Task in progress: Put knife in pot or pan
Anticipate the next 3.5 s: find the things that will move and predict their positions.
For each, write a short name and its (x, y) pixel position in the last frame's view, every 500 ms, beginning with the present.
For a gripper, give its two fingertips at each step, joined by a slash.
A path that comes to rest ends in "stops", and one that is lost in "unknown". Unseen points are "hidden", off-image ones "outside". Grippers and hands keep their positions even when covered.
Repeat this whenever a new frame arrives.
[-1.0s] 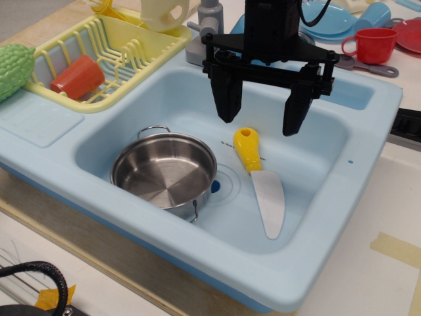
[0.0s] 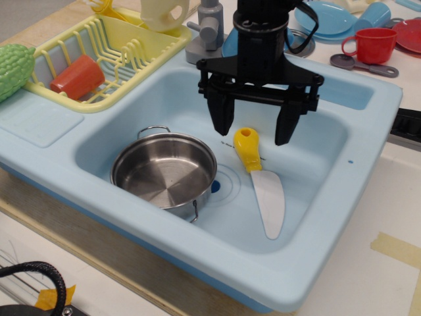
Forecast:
yellow-handled toy knife: (262, 183) (262, 183) (260, 184) (254, 185) (255, 176) (258, 164) (244, 158) (215, 161)
black robot gripper: (223, 134)/(280, 144) (222, 143)/(276, 152) (224, 151)/(271, 158) (230, 157)/(265, 162) (231, 151)/(265, 155) (231, 141)/(266, 144) (215, 135)/(251, 137) (182, 135)/(221, 136)

